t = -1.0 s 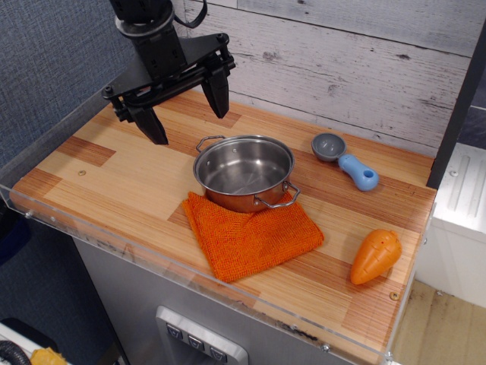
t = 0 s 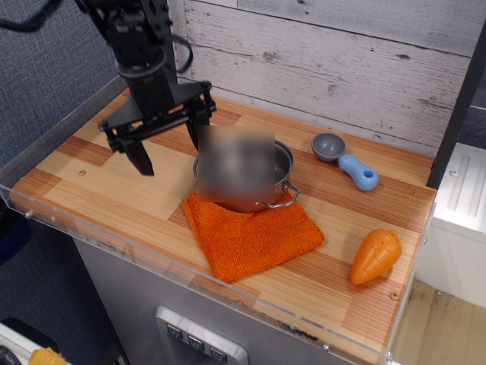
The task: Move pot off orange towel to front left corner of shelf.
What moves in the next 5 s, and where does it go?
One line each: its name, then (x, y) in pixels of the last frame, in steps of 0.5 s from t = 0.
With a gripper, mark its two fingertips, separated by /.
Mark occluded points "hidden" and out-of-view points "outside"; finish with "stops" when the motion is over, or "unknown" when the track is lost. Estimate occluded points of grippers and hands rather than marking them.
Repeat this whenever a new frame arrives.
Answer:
silver metal pot: (245, 173) (245, 173) (247, 173) (254, 165) (249, 157) (191, 130) (119, 126) (95, 147) (90, 151) (92, 161) (93, 163)
black robot gripper: (149, 175)/(204, 151) (169, 184)/(211, 166) (193, 187)/(219, 179) (206, 186)/(221, 181) (201, 175)/(214, 169) (142, 152)/(154, 145) (73, 153)/(86, 145) (53, 174)/(66, 166) (49, 181)/(63, 173) (53, 202)/(85, 180) (52, 205)/(99, 175)

